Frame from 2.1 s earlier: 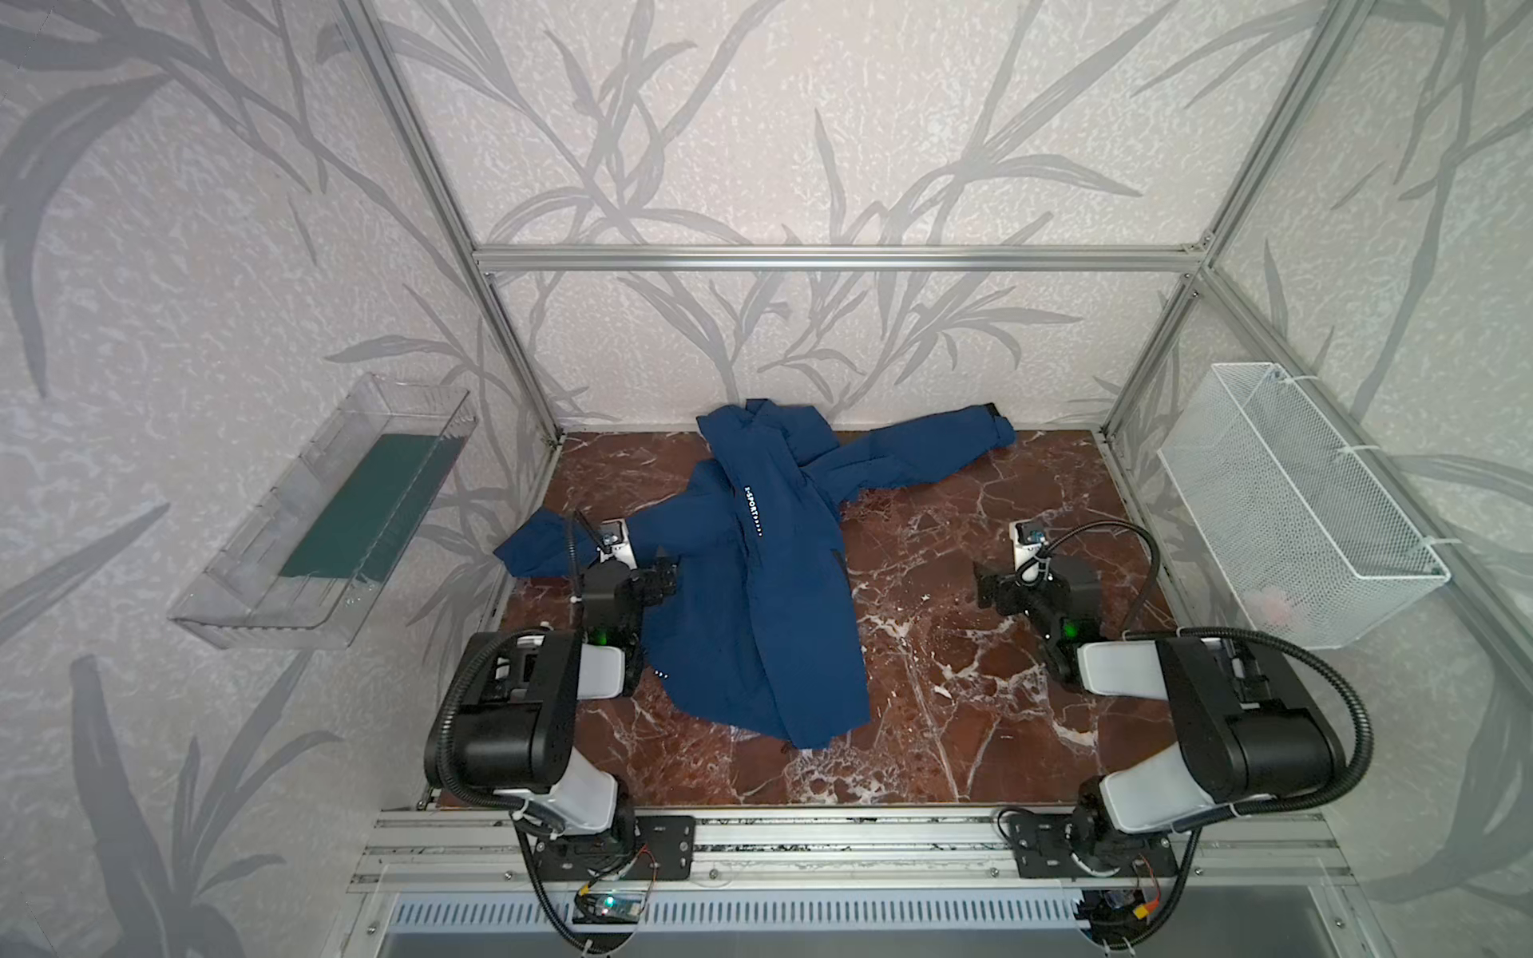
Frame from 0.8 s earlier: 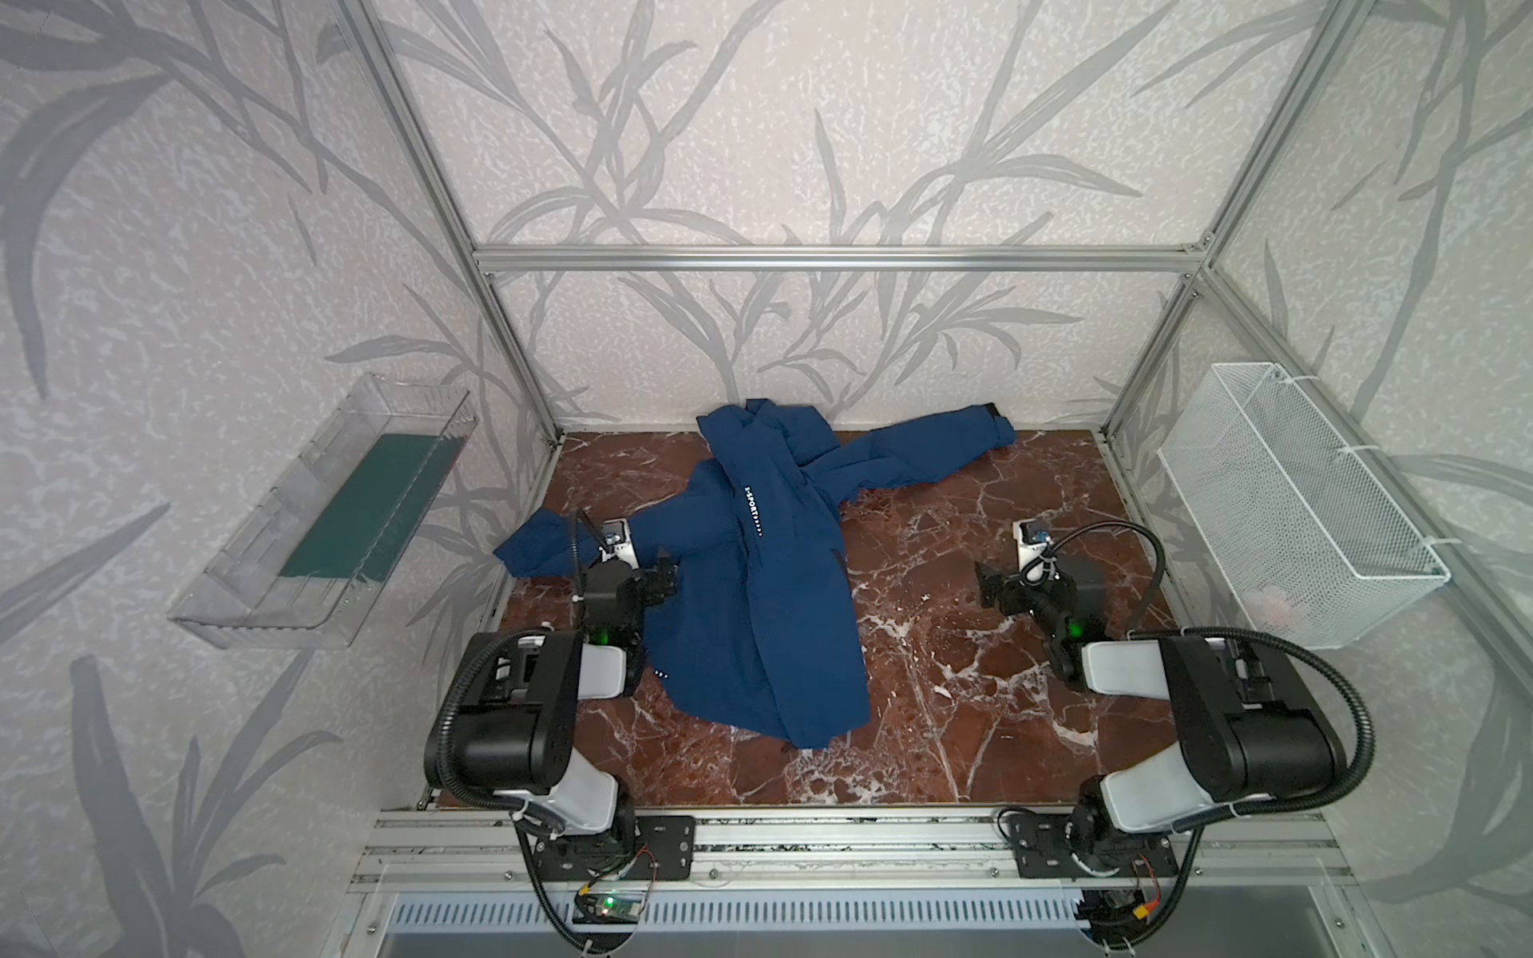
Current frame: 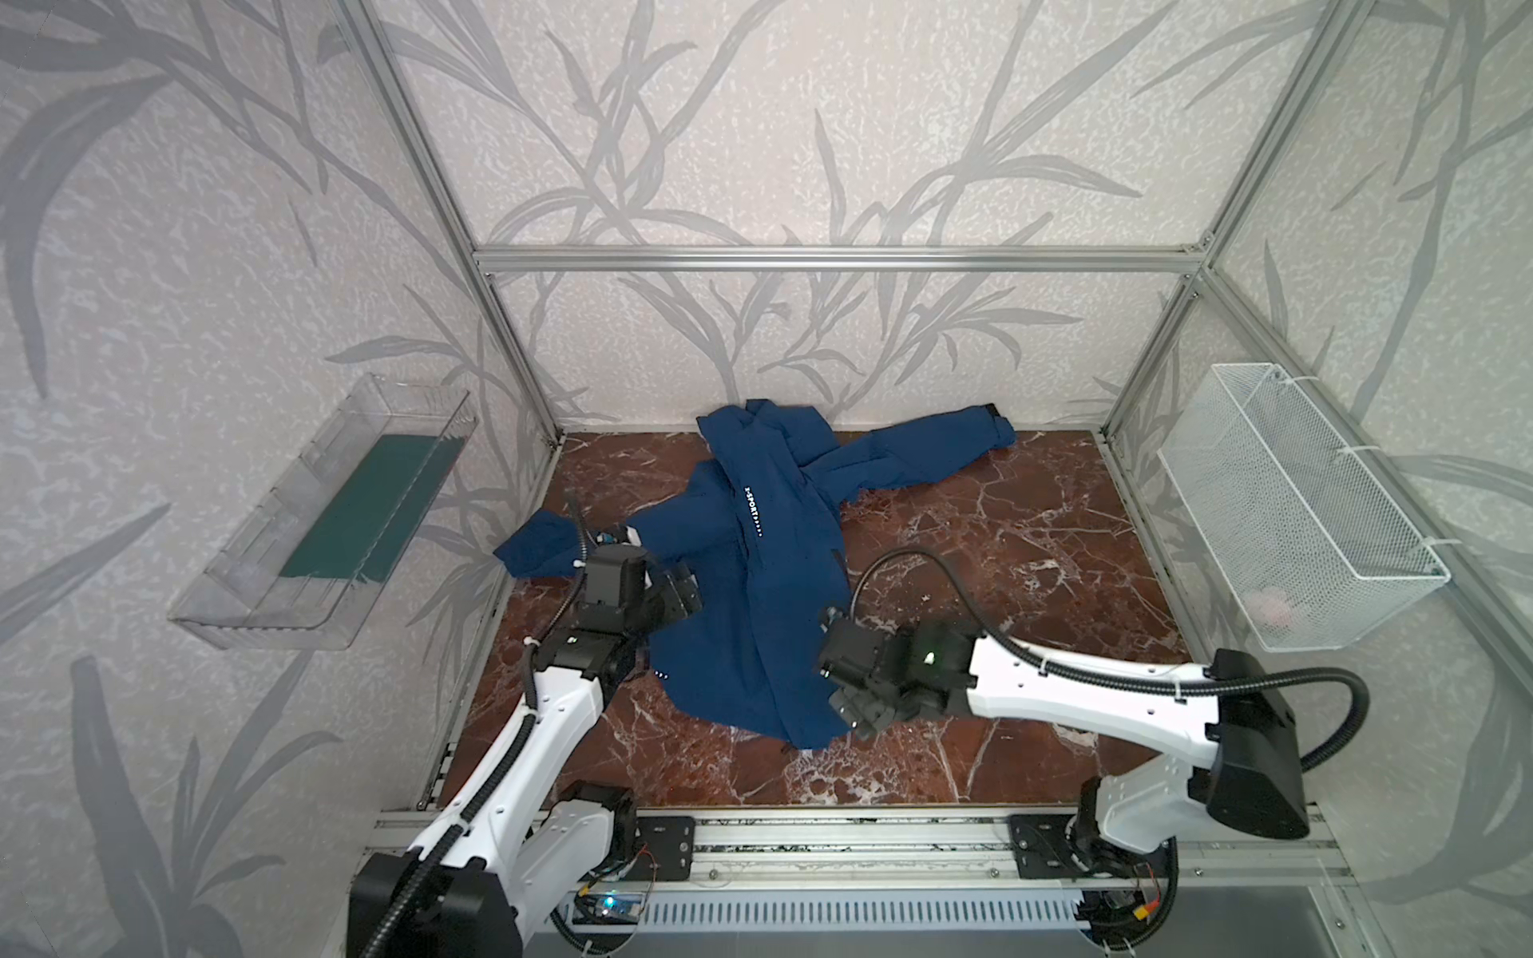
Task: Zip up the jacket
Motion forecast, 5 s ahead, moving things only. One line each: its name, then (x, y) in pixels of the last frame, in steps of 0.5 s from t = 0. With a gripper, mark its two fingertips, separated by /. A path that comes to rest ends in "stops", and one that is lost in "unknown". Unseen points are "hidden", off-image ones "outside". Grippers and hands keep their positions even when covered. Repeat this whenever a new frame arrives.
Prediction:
left gripper: (687, 570)/(699, 604) (703, 593)/(713, 624) (699, 600)/(711, 628) (698, 606)/(713, 631) (705, 609)/(720, 634) (712, 612)/(727, 637) (731, 625)/(742, 651) (768, 656)/(772, 679) (789, 669)/(789, 689) (799, 670)/(798, 686) (804, 666)/(802, 679)
right gripper: (826, 666)/(843, 714) (743, 716)/(765, 741) (716, 714)/(737, 736) (718, 703)/(737, 728) (738, 697)/(757, 726) (759, 691)/(776, 724) (779, 685)/(793, 717) (799, 680)/(805, 701) (806, 679)/(809, 695) (809, 680)/(812, 695) (829, 680)/(836, 697)

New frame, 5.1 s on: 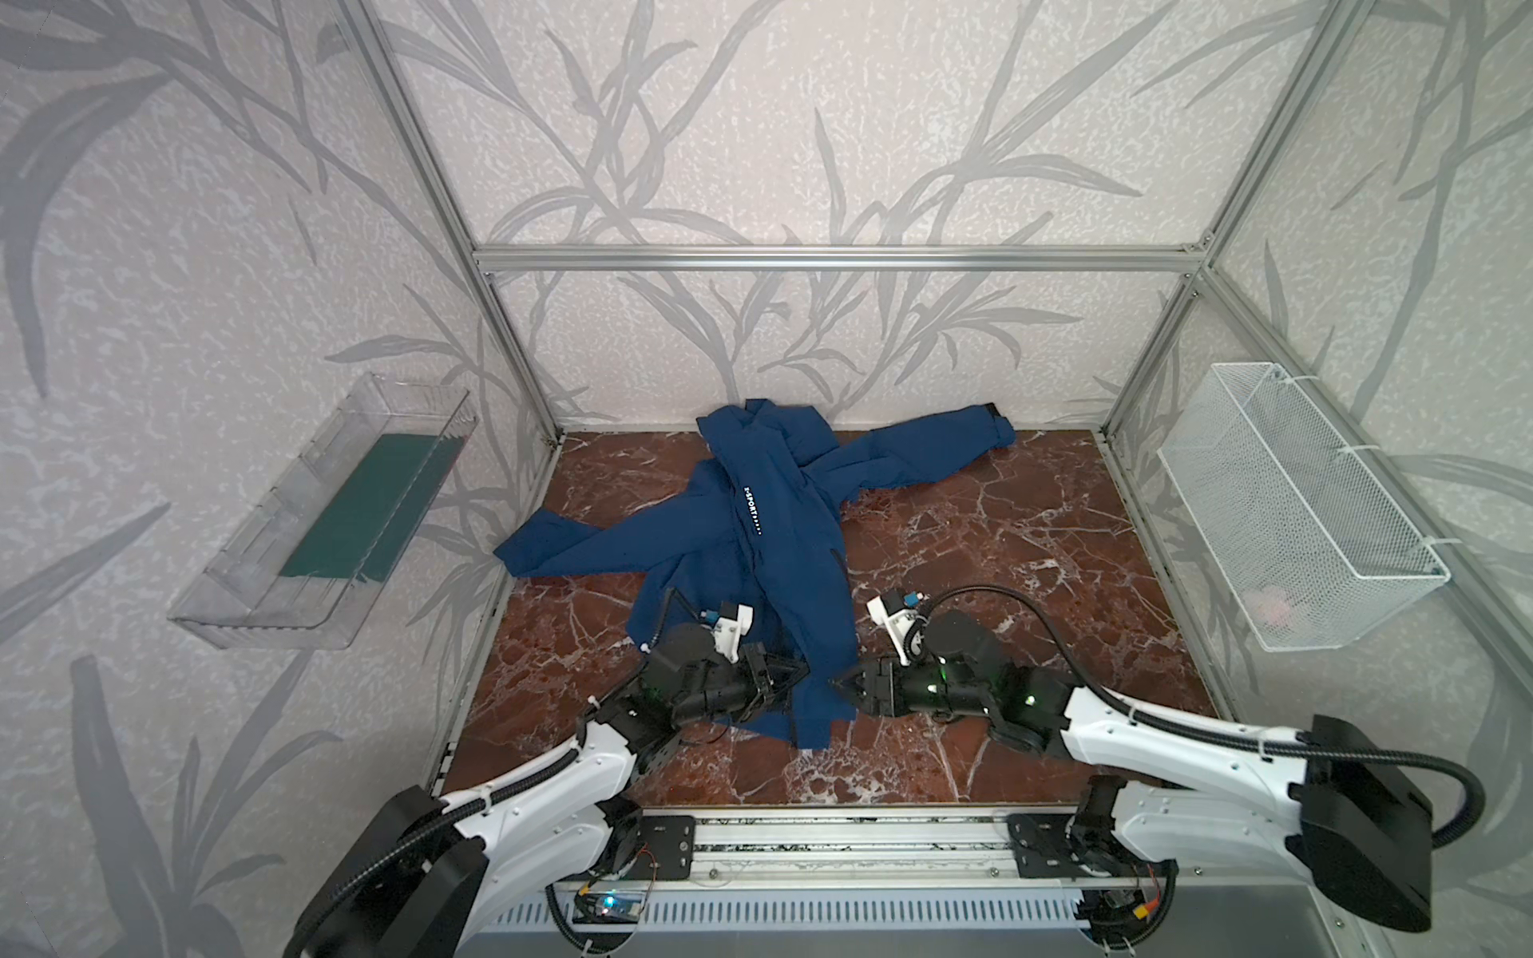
left gripper: (805, 666)/(802, 678) (813, 632)/(809, 644) (814, 623)/(809, 635) (812, 627)/(807, 639) (811, 629)/(806, 641) (809, 630)/(804, 642) (806, 630)/(802, 642) (805, 630)/(800, 642) (803, 627)/(796, 648) (790, 648)/(781, 672) (770, 686)/(760, 705)
right gripper: (833, 680)/(841, 697) (806, 700)/(821, 730) (783, 698)/(802, 740) (774, 681)/(794, 729) (774, 670)/(795, 718) (781, 664)/(801, 708) (793, 658)/(810, 699) (798, 654)/(813, 691) (795, 659)/(809, 688) (807, 657)/(819, 680) (829, 650)/(838, 668)

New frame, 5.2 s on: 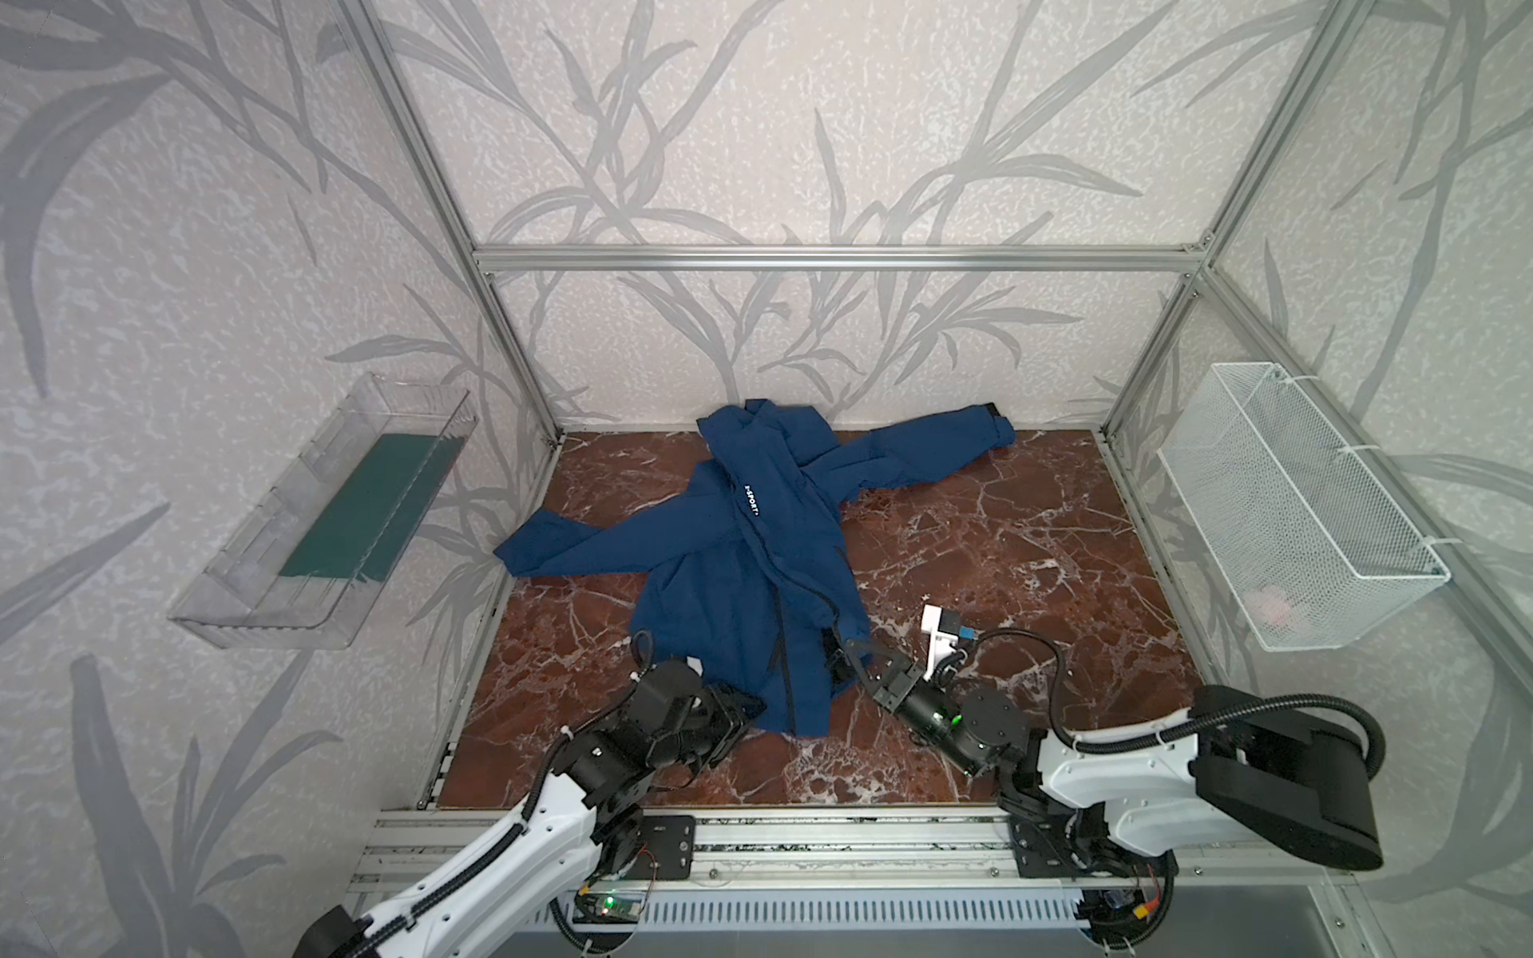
blue jacket: (759, 553) (759, 553) (765, 550) (786, 582) (801, 595) (802, 596) (802, 596) (811, 557) (816, 542) stops
left gripper: (762, 702)/(752, 718) (800, 690)/(790, 709) (768, 632)/(771, 655) (720, 568)/(718, 592) (798, 662)/(779, 688) (808, 665)/(800, 691) (771, 668)/(769, 692) (780, 627)/(762, 640) (765, 615)/(758, 632) (759, 667)/(751, 694) (771, 678)/(763, 709)
right gripper: (838, 647)/(846, 663) (848, 649)/(853, 666) (884, 647)/(882, 660) (965, 628)/(956, 638) (962, 622)/(954, 633) (937, 609)/(930, 621) (917, 599)/(913, 611) (903, 590)/(898, 604) (893, 581)/(888, 596) stops

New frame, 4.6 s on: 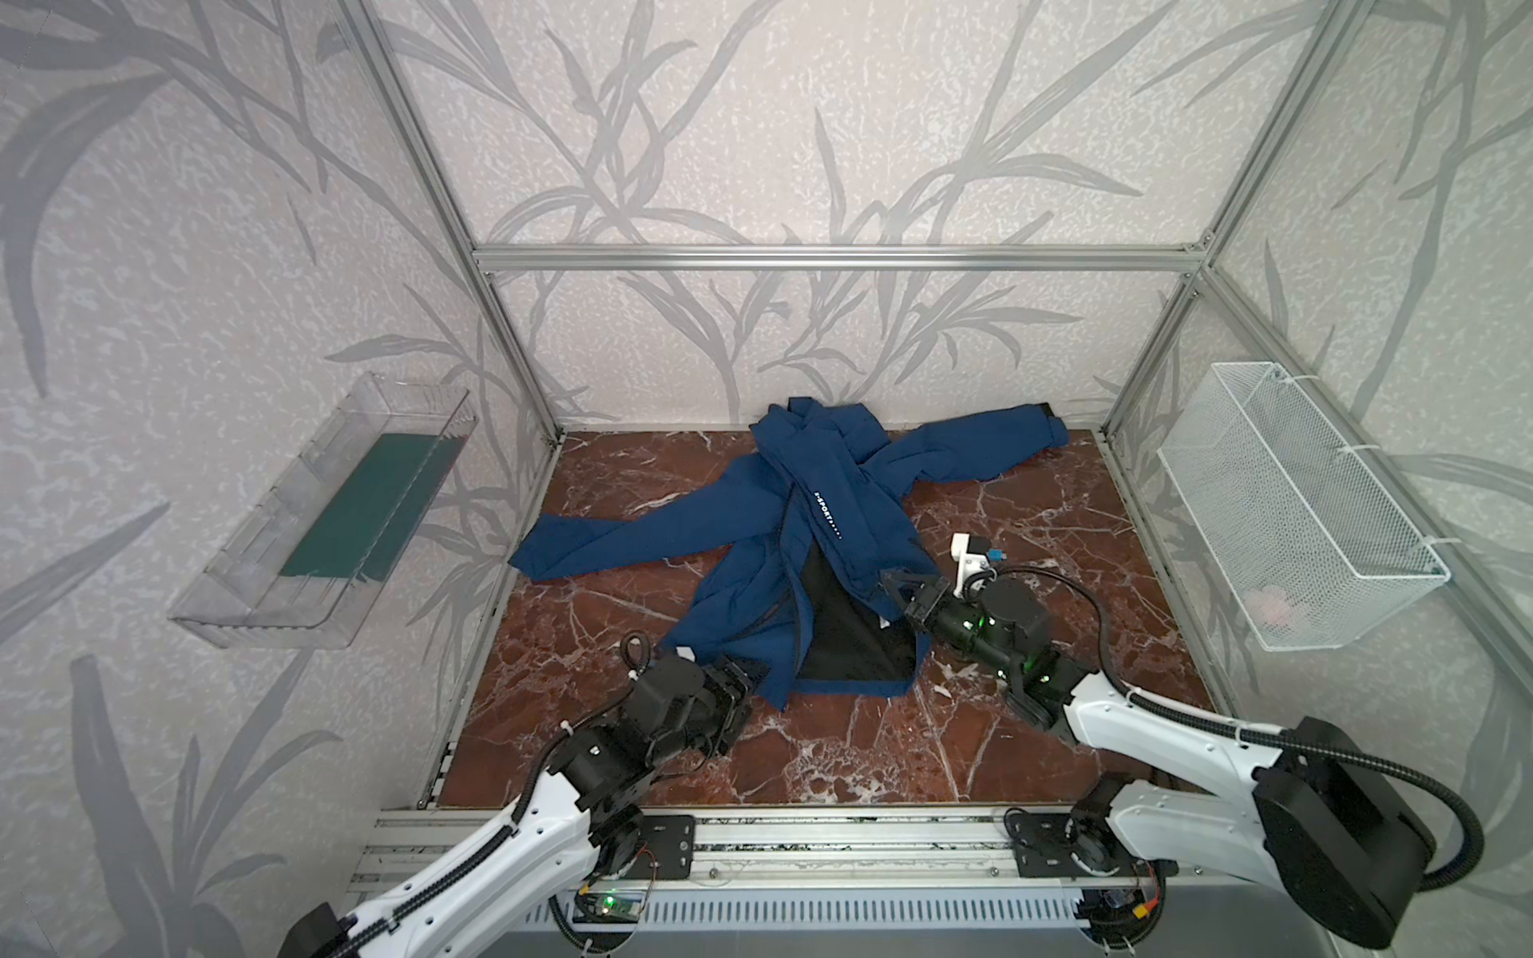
left gripper: (759, 680)/(750, 709) (774, 678)/(766, 709) (783, 683)/(776, 705) (779, 666)/(774, 683) (769, 646)/(767, 662) (777, 642)/(776, 656) (810, 635)/(809, 649) (838, 645)/(835, 659) (835, 648)/(832, 662) (825, 654)/(823, 670) (811, 663)/(809, 680)

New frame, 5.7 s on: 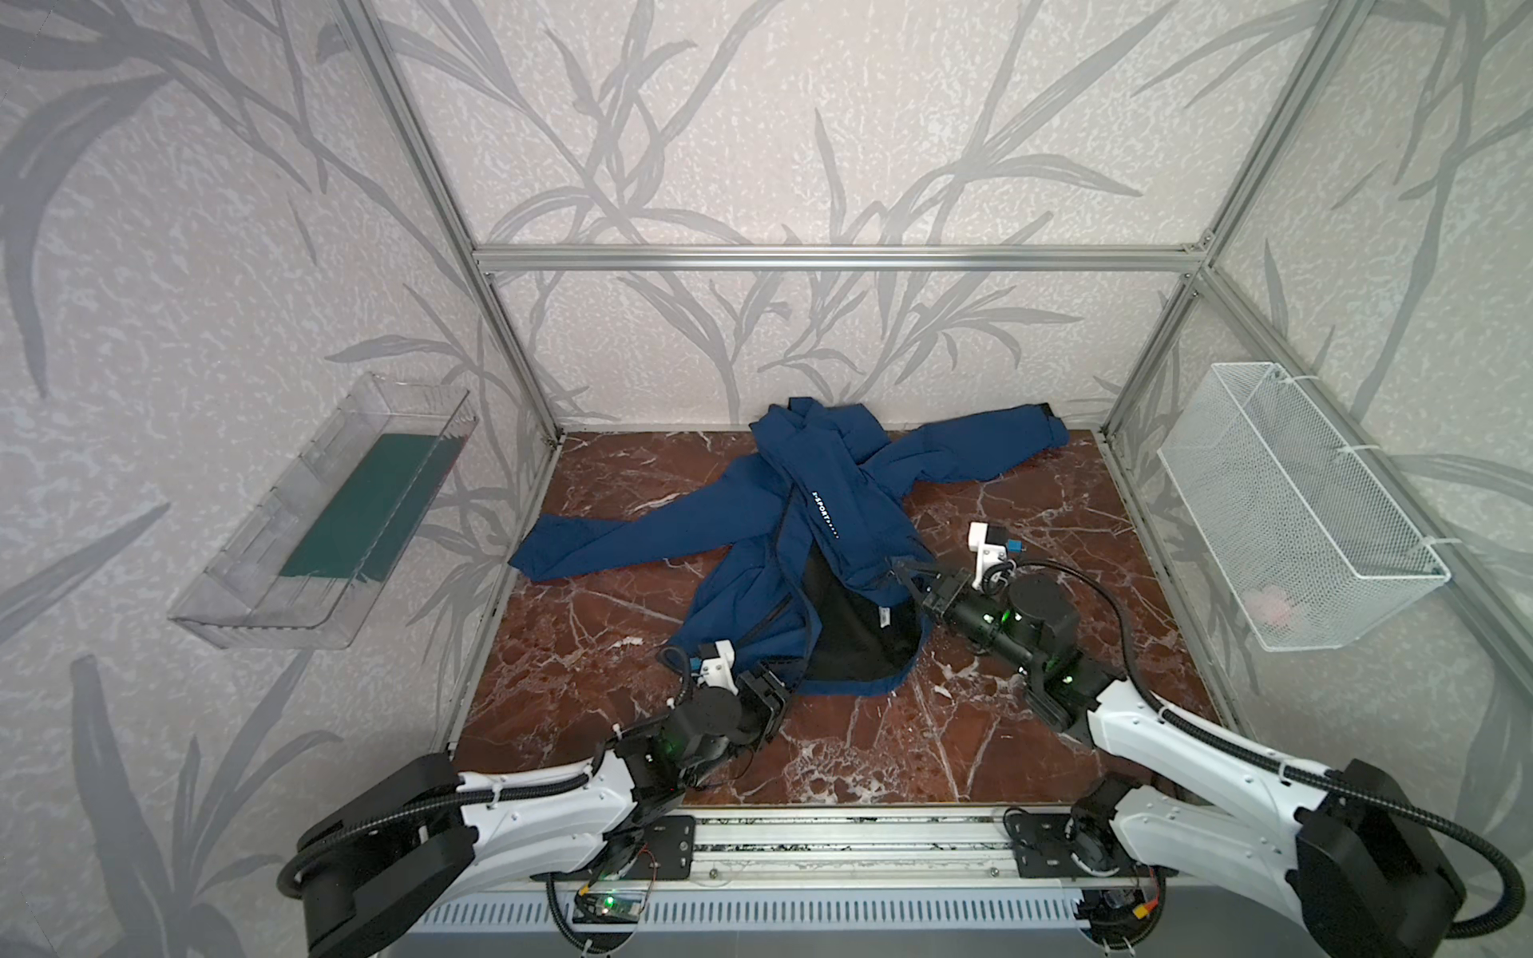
blue jacket: (814, 539) (814, 539) (814, 539) (814, 539) (814, 539) (814, 543) (815, 549) (820, 559) (831, 582) stops
left gripper: (790, 675)/(790, 695) (784, 671)/(787, 696) (770, 673)/(778, 701) (776, 675)/(778, 693) (789, 666)/(789, 679) (815, 583)/(823, 593) (823, 503)/(835, 510) (811, 498)/(820, 508) (789, 627)/(787, 650) (757, 587)/(755, 614) (777, 515)/(770, 536)
right gripper: (898, 560)/(893, 572) (901, 560)/(896, 572) (899, 560)/(894, 572) (898, 560)/(893, 572) (900, 559)/(895, 571) (911, 518)/(902, 528) (921, 483)/(911, 492) (929, 492)/(920, 502) (938, 572)/(931, 584) stops

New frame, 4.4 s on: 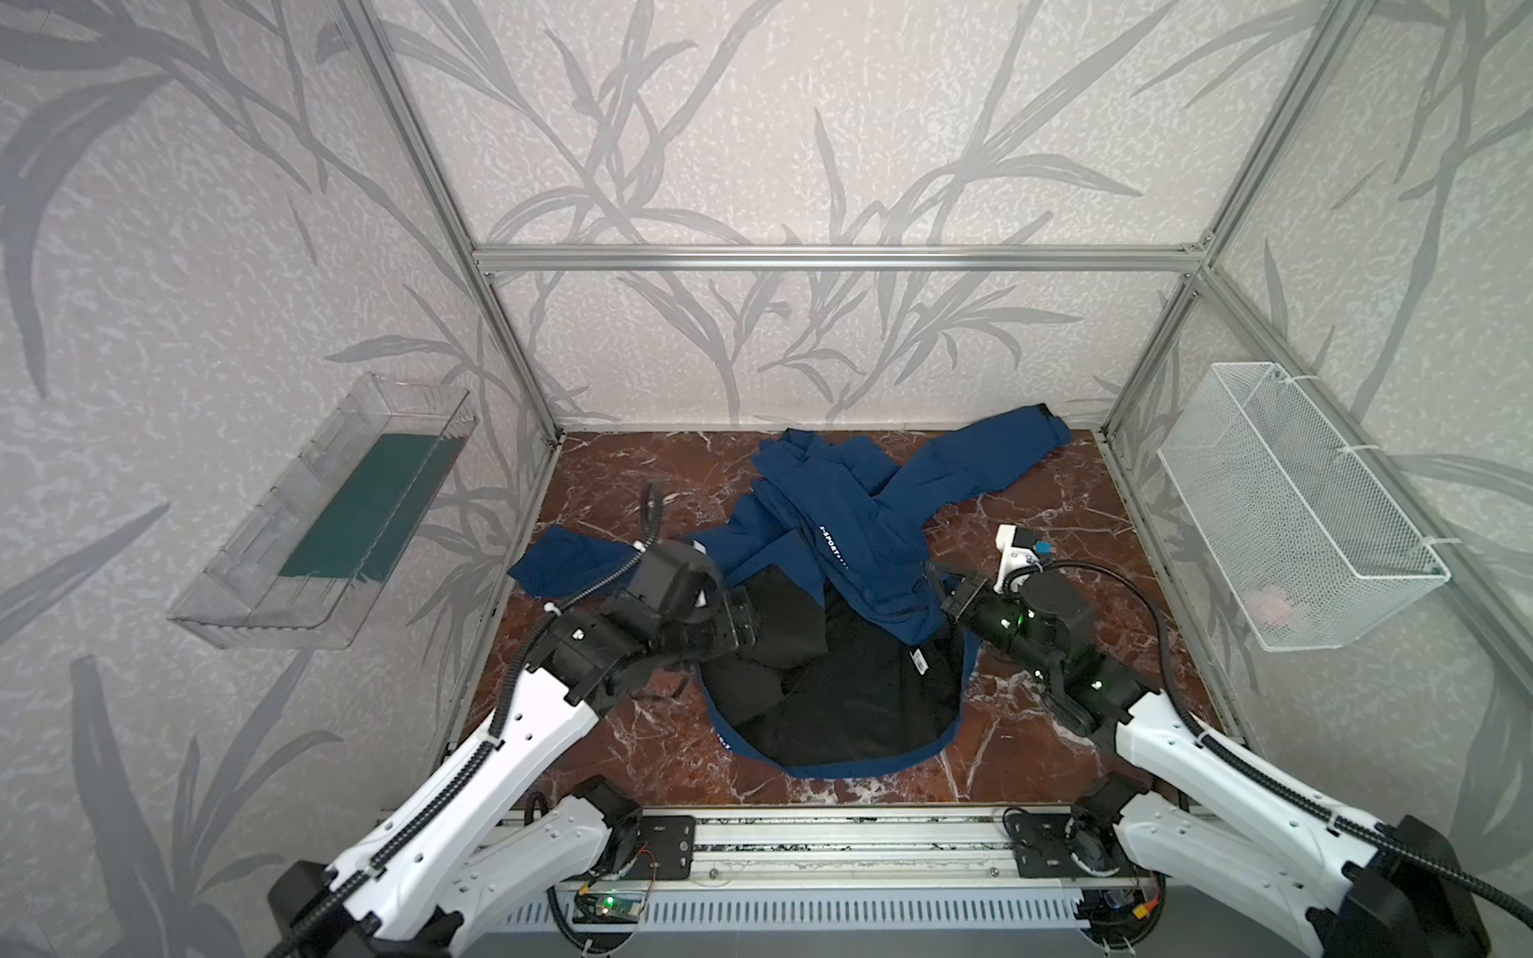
blue jacket: (829, 584) (829, 584) (829, 582) (815, 530) (820, 531) (816, 543) stops
left gripper: (752, 606)/(752, 635) (776, 510)/(769, 532) (782, 534)/(773, 554) (720, 399)/(712, 418) (836, 506)/(831, 523) (930, 580)/(934, 592) (877, 665)/(884, 682) (883, 708)/(894, 719) (876, 706)/(890, 718) (871, 688)/(885, 700) (874, 692)/(886, 704)
right gripper: (937, 570)/(929, 582) (934, 563)/(927, 575) (950, 555)/(941, 567) (946, 494)/(936, 506) (969, 529)/(959, 541) (990, 567)/(981, 579) (982, 588)/(974, 600) stops

